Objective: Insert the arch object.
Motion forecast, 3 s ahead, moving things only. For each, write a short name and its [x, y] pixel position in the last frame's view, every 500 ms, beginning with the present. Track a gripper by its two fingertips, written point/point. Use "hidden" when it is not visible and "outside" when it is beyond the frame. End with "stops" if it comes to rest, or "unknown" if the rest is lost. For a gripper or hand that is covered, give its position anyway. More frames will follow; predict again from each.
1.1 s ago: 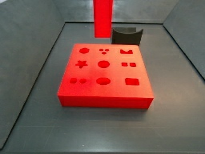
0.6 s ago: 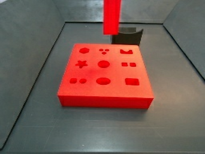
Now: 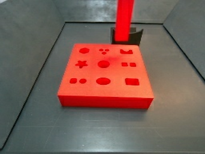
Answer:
red arch-shaped peg: [125, 15] [135, 21] [134, 24] [132, 26] [131, 28] [129, 33] [128, 42]
robot gripper: outside [128, 6]/[146, 5] [127, 9]/[145, 8] [126, 12]/[144, 11] [125, 15]/[142, 15] [123, 19]/[140, 19] [121, 31]/[138, 31]

